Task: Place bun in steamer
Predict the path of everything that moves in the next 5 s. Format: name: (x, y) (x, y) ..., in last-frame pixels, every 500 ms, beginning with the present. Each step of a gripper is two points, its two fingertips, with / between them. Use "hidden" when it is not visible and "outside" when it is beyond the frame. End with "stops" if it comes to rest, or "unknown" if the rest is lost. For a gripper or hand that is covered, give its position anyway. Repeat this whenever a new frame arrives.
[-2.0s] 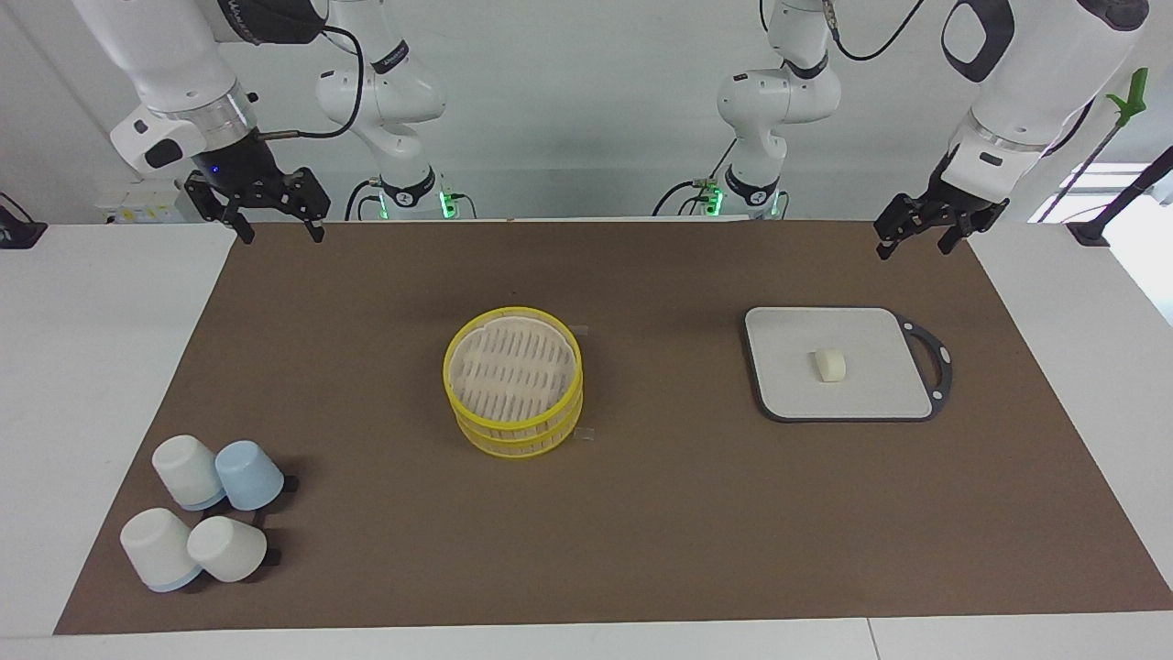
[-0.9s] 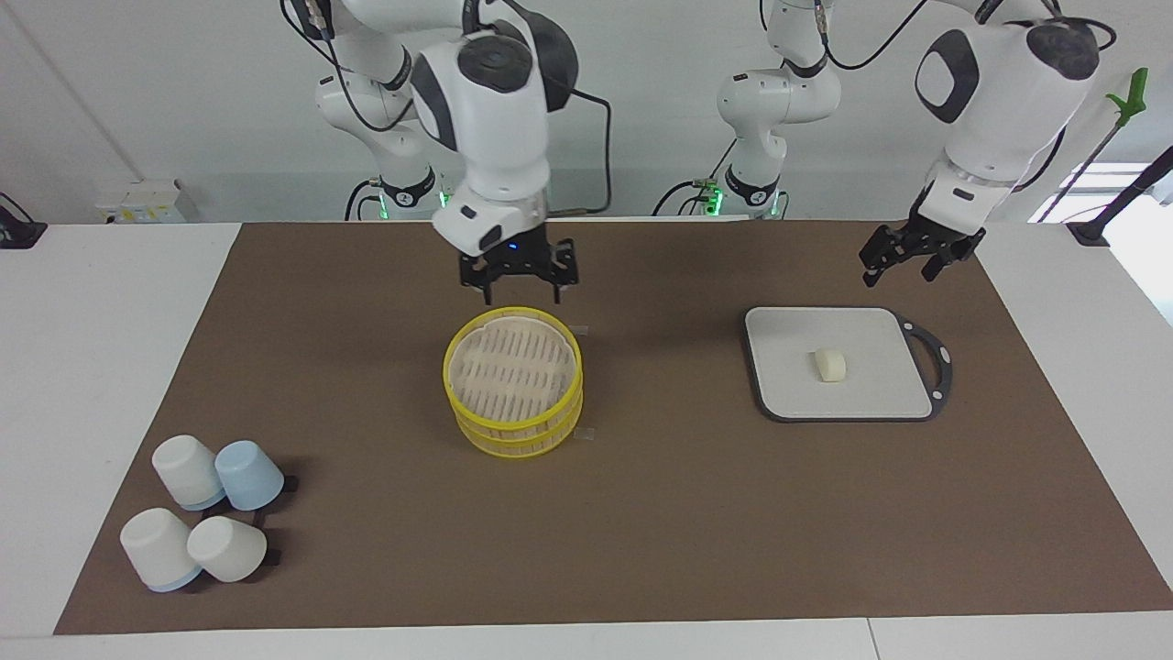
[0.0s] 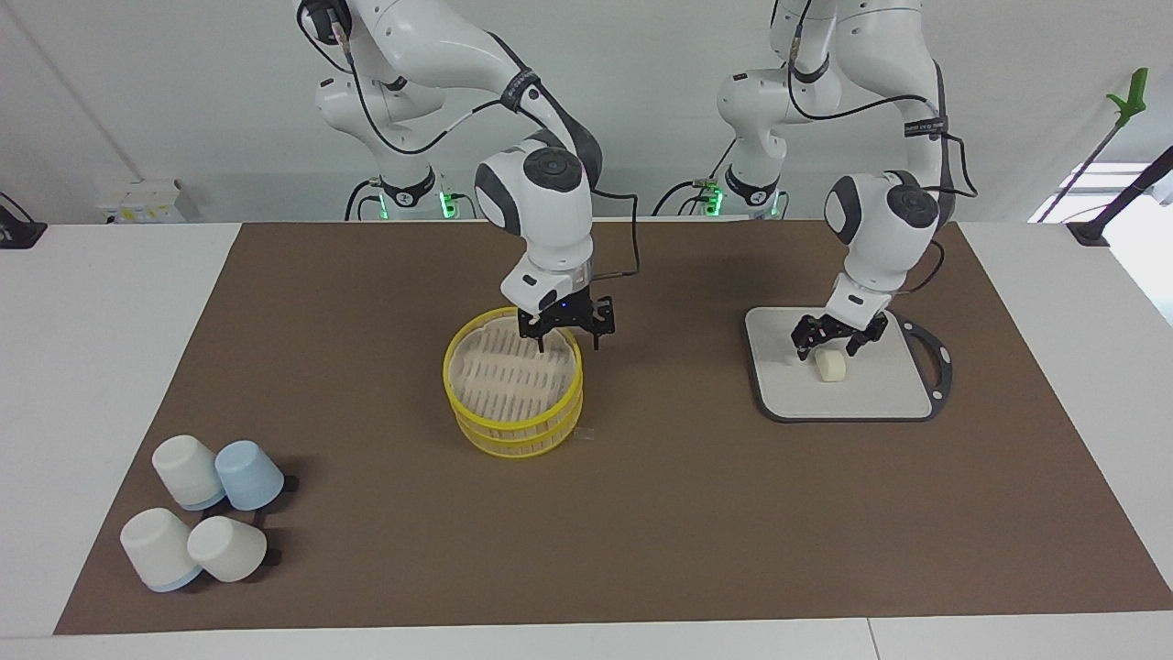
yellow-rimmed bamboo steamer lid: (513, 372) (501, 370) (468, 359) (379, 350) (247, 330) (222, 326) (227, 325) (227, 325) (264, 324) (381, 320) (478, 350)
small white bun: (830, 365) (830, 365) (829, 368) (807, 367) (698, 362) (557, 354) (520, 372) (519, 372) (519, 372) (519, 372) hidden
robot's left gripper: (803, 359)/(848, 354) (808, 362)/(838, 360) (815, 364)/(831, 363) (811, 367)/(827, 365) (684, 358)/(701, 355) (543, 352)/(560, 348) (508, 370)/(525, 367) (496, 371)/(535, 363) (528, 358)/(579, 342) (701, 354)/(752, 332) (875, 327)/(929, 310)
robot's right gripper: (544, 350)/(594, 348) (565, 351)/(574, 350) (550, 343)/(555, 343) (470, 336)/(475, 335) (322, 290)/(328, 288) (298, 284)/(303, 282) (303, 283)/(309, 282) (304, 284)/(309, 282) (313, 283)/(318, 282) (440, 282)/(446, 281) (546, 332)/(551, 331)

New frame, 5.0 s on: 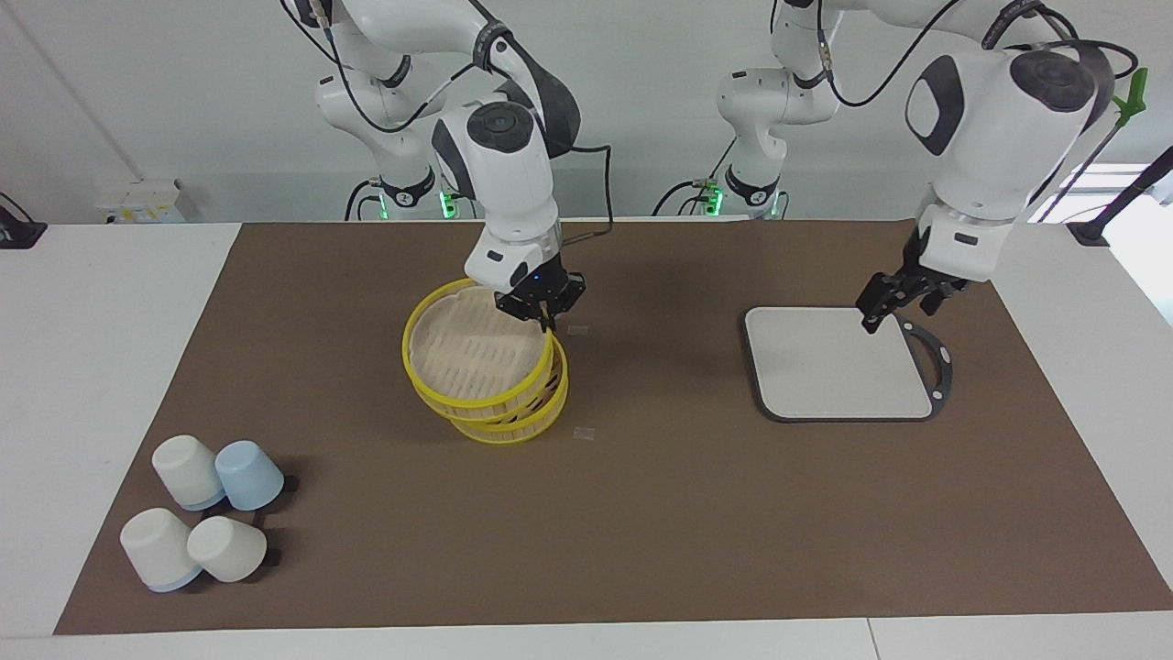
robot's left gripper: (872, 328)/(927, 311) (912, 296)/(969, 282) (902, 273)/(959, 260) (881, 263)/(938, 253) stops
robot's right gripper: (546, 331)/(551, 329) (546, 342)/(551, 341) (562, 341)/(567, 340) (562, 343)/(567, 342) (561, 344)/(566, 343) (560, 344)/(566, 343) (535, 342)/(581, 333) (410, 313)/(468, 314) (318, 259)/(380, 260) (295, 267)/(358, 269) (298, 267)/(361, 269)

